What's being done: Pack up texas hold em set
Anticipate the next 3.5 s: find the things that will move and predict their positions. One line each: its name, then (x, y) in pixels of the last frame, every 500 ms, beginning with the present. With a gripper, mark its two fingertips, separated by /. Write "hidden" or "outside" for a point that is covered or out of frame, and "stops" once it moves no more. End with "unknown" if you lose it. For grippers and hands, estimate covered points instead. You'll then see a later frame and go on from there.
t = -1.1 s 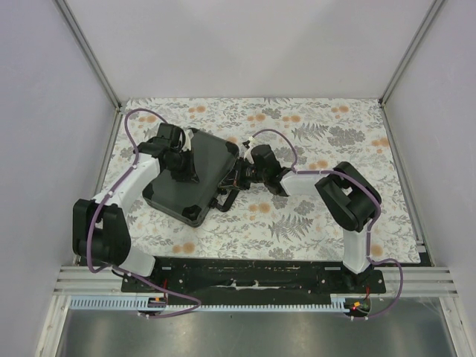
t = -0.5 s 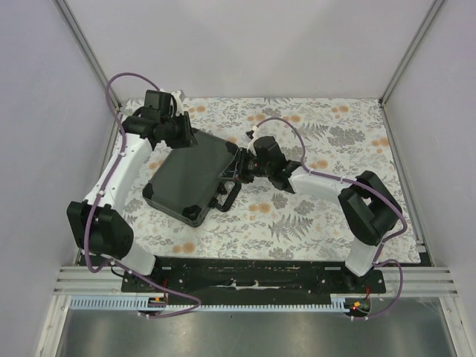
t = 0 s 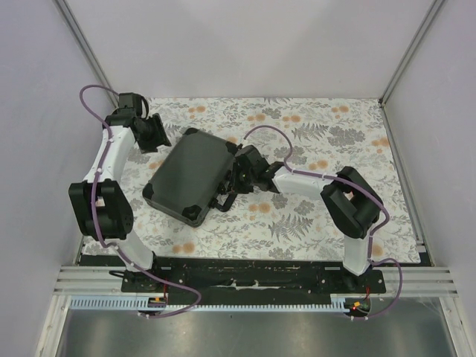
robot's left gripper: (159, 150)/(171, 145) (158, 158)/(169, 152) (159, 160)/(168, 155) (163, 160)/(169, 156) (164, 159)/(169, 155) (148, 134)/(167, 122) (141, 160)/(162, 150) (141, 188)/(163, 179)
robot's right gripper: (228, 191)/(229, 191) (228, 190)/(230, 190) (227, 192)/(228, 192) (227, 193)/(227, 193) (226, 189)/(226, 189) (238, 175)/(246, 176) (299, 172)/(327, 175) (355, 181)/(387, 189)

